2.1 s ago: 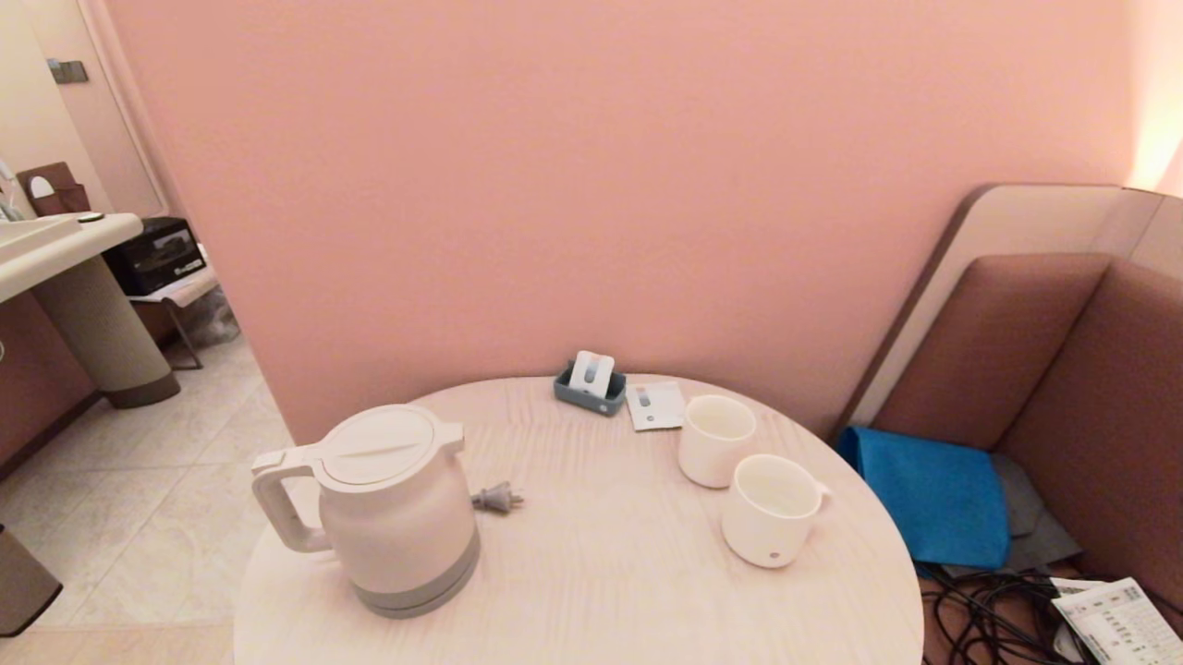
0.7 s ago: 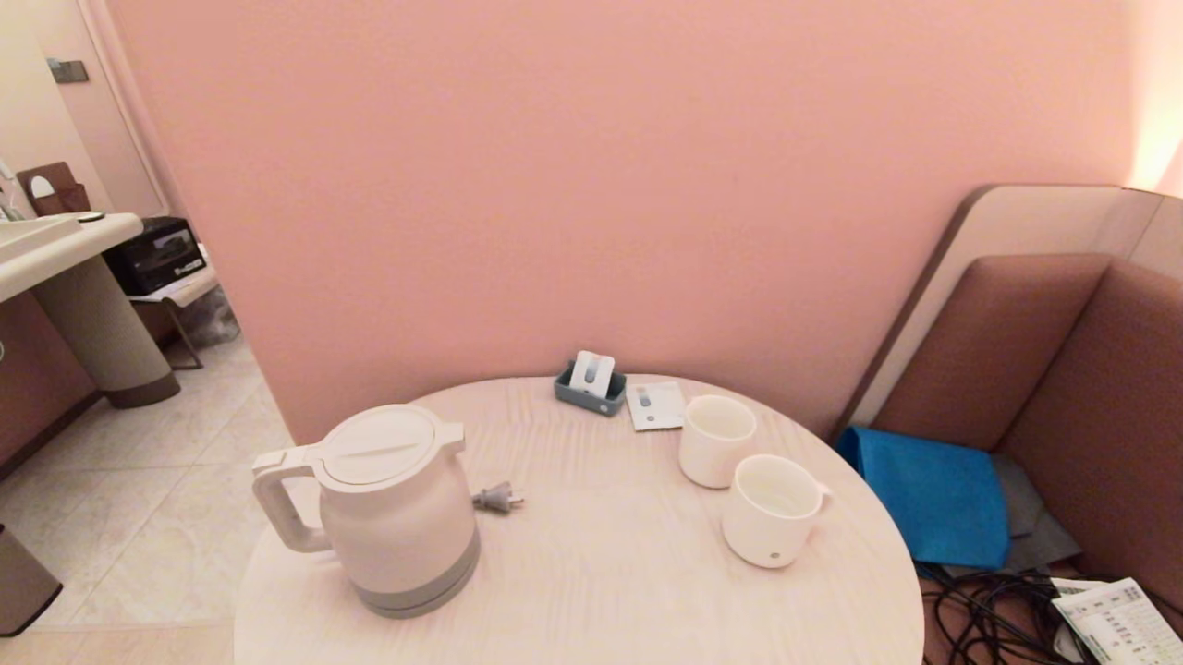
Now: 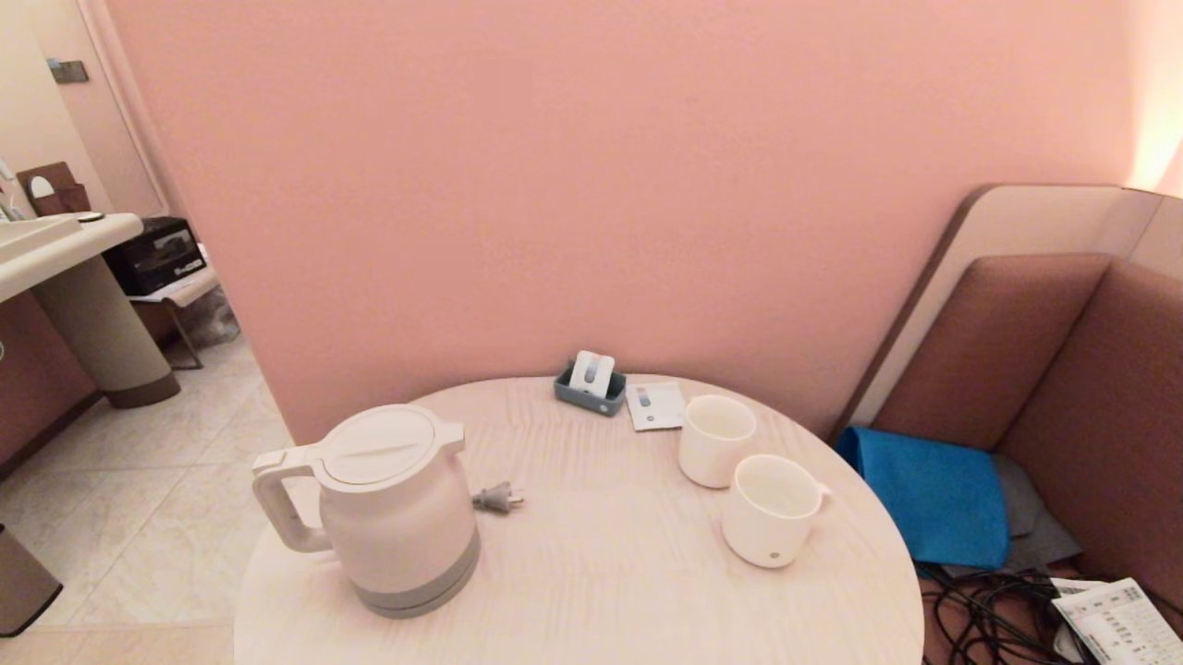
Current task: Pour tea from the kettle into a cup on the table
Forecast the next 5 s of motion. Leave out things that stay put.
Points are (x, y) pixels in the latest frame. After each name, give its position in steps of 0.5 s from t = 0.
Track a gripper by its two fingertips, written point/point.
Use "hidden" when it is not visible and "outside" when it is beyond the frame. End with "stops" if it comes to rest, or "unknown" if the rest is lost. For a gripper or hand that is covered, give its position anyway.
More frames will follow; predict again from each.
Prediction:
robot's right gripper: outside outside outside (1019, 535)/(1022, 535) (928, 571)/(930, 571) (888, 527)/(890, 527) (865, 521)/(867, 521) (841, 514)/(883, 514) (825, 511)/(884, 510) (811, 494)/(875, 494) (802, 491)/(866, 491)

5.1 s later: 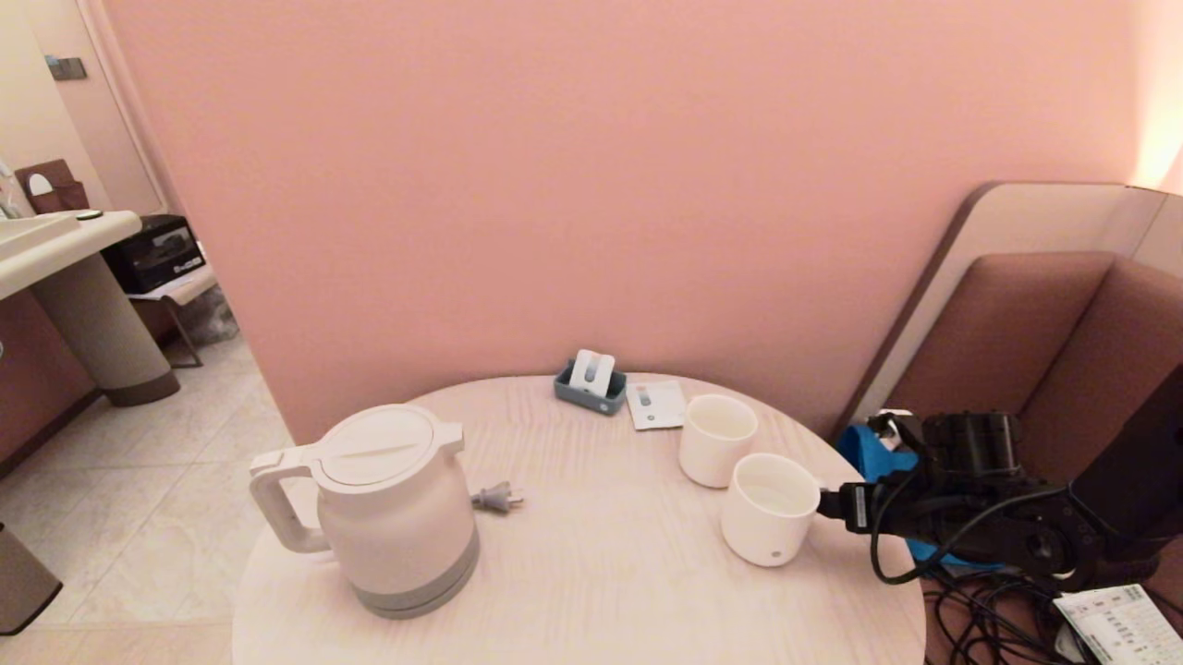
white ceramic mug: (771, 510) (767, 506) (765, 505) (762, 504) (762, 504) (760, 504) (743, 499) stops
robot's right gripper: (801, 490)/(865, 489) (798, 479)/(863, 478) (791, 489)/(855, 486) (790, 481)/(855, 477) (790, 482)/(855, 478) (790, 482)/(855, 477) (776, 475)/(839, 467) (775, 483)/(838, 474) (772, 481)/(835, 472) stops

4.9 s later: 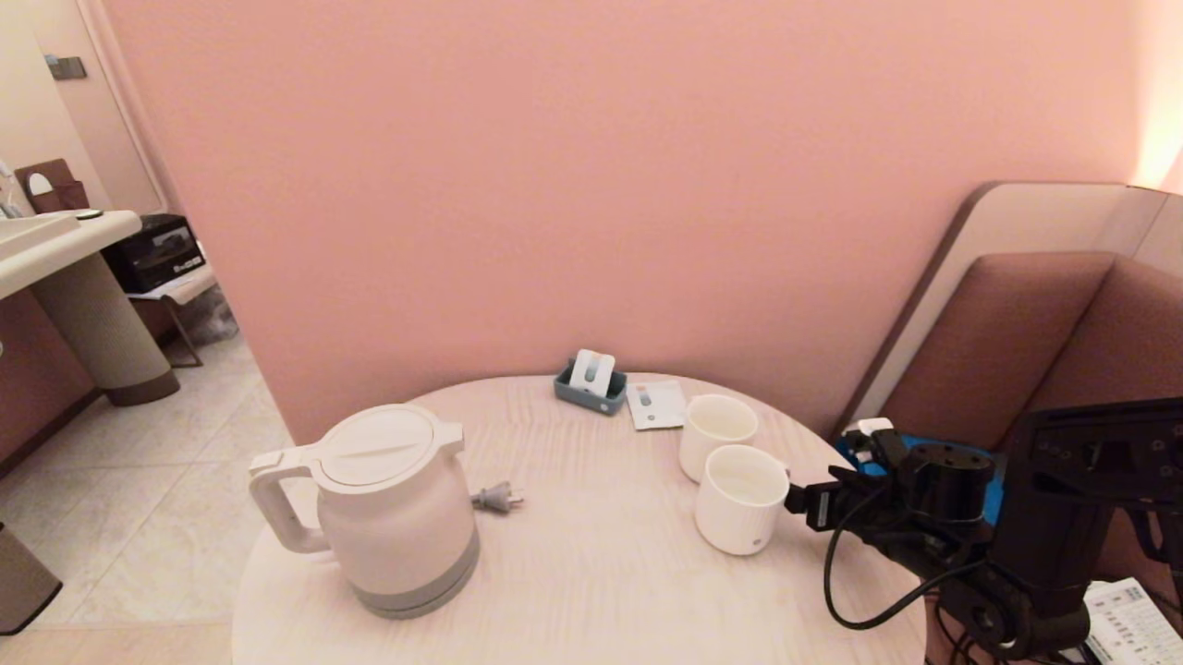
white ceramic mug: (743, 499) (743, 499) (743, 499) (743, 499) (741, 499) (741, 499) (741, 499) (748, 492) (756, 484) (760, 489) (770, 500)
robot's right gripper: (771, 472)/(833, 463) (768, 472)/(830, 462) (767, 469)/(830, 460) (766, 469)/(828, 459) (765, 471)/(827, 461) (766, 472)/(829, 462) (766, 470)/(829, 459) (774, 469)/(821, 460) (797, 465)/(800, 464) (799, 475)/(802, 475) (815, 491)/(818, 490)

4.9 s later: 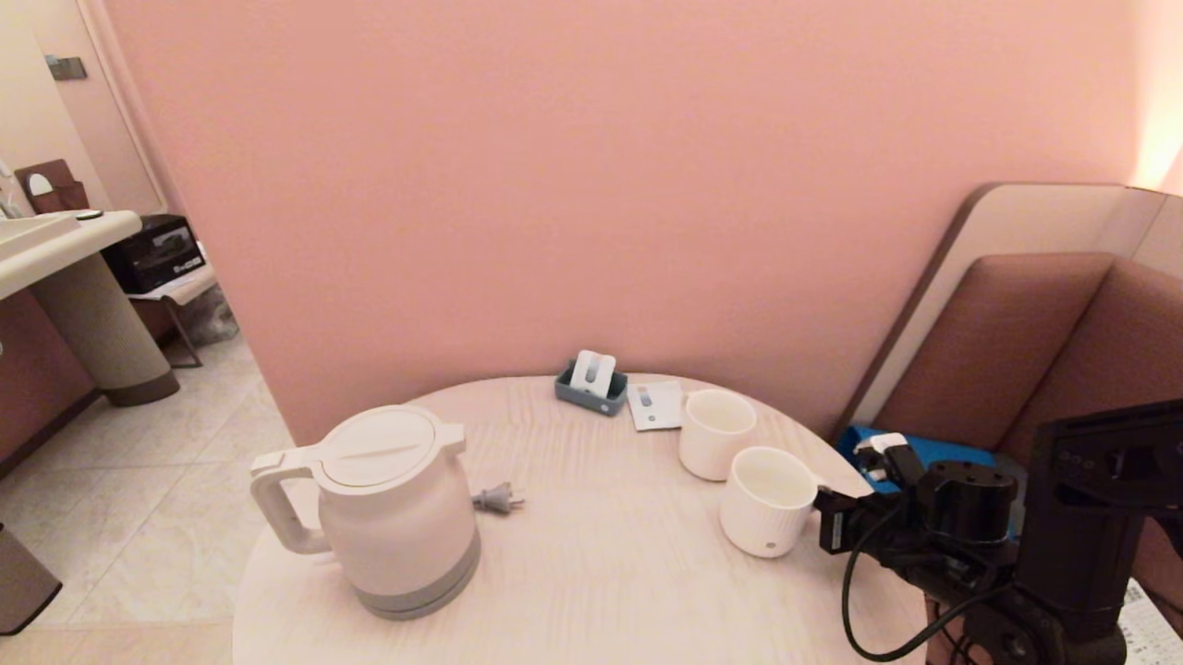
white ceramic mug: (769, 501) (775, 500) (781, 499) (790, 479) (800, 459) (813, 422) (813, 379) (806, 360) (799, 360) (795, 359) (788, 370)
robot's right gripper: (814, 491)/(817, 491) (816, 485)/(818, 484) (824, 472)/(827, 472) (832, 452)/(835, 452) (844, 431)/(847, 431) (860, 395)/(862, 395) (860, 346)/(863, 346) (849, 317)/(853, 316) (840, 317)/(843, 316) (835, 311)/(838, 309) (825, 319)/(828, 317)

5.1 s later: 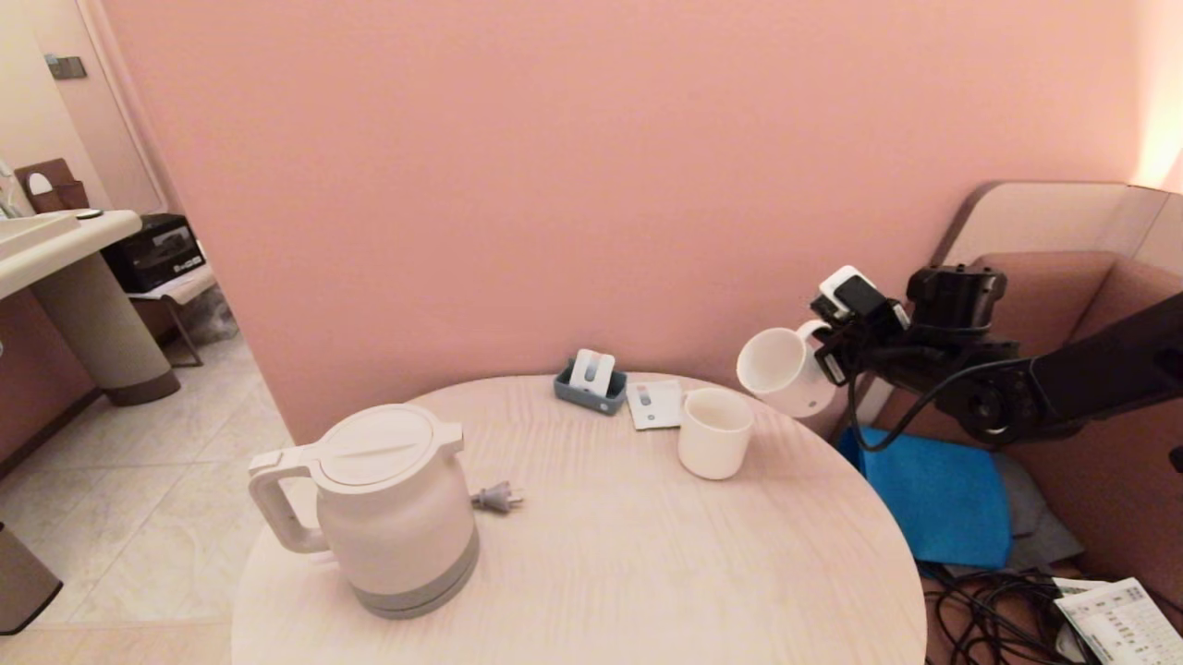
white ceramic mug: (787, 371) (785, 369) (782, 367) (779, 364) (779, 358) (776, 354) (772, 353) (772, 352) (763, 344) stops
robot's right gripper: (824, 319)/(827, 317) (811, 308)/(813, 306) (807, 306)/(809, 304) (805, 303)/(807, 300) (799, 294)/(801, 291) (796, 287)/(798, 284) (788, 286)/(790, 284) (785, 283)/(786, 280) (772, 275)/(773, 272) stops

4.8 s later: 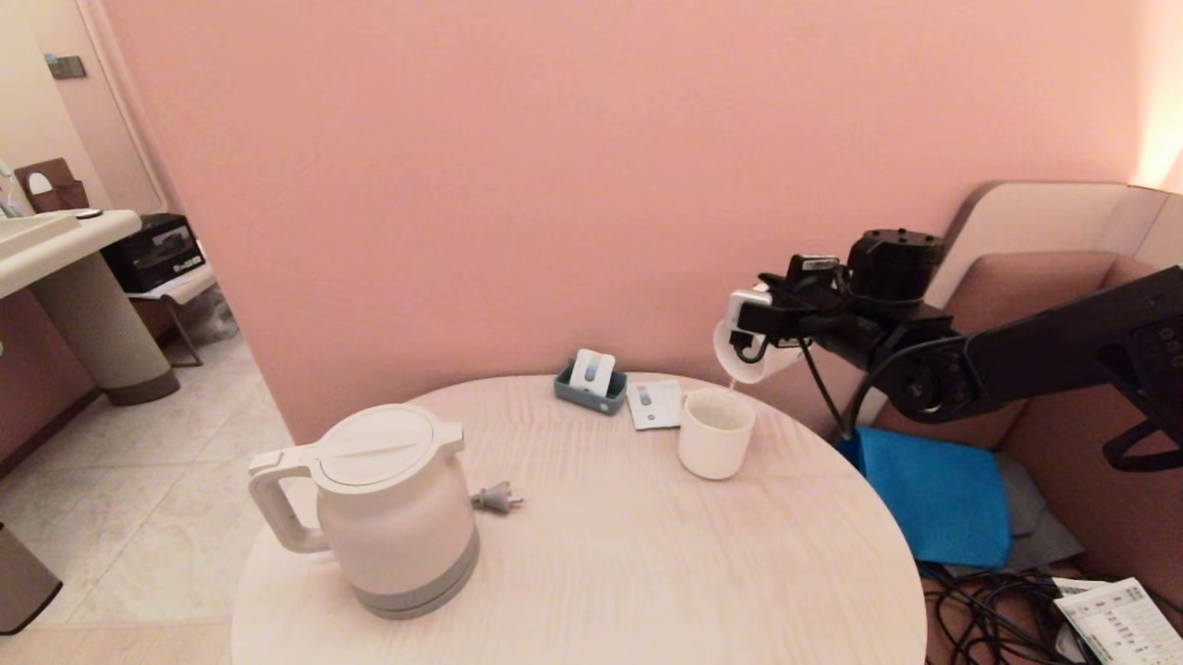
white ceramic mug: (760, 345) (757, 349) (760, 357) (760, 362) (763, 393) (784, 450) (787, 502) (778, 534) (772, 535) (766, 530) (758, 528)
robot's right gripper: (766, 273)/(767, 270) (764, 275)/(765, 272) (768, 283)/(769, 280) (782, 291)/(784, 288) (810, 347)/(813, 346) (844, 408)/(847, 407) (839, 459)/(843, 458) (827, 496)/(831, 495) (818, 499)/(821, 499) (801, 502)/(835, 497) (800, 509)/(862, 499)

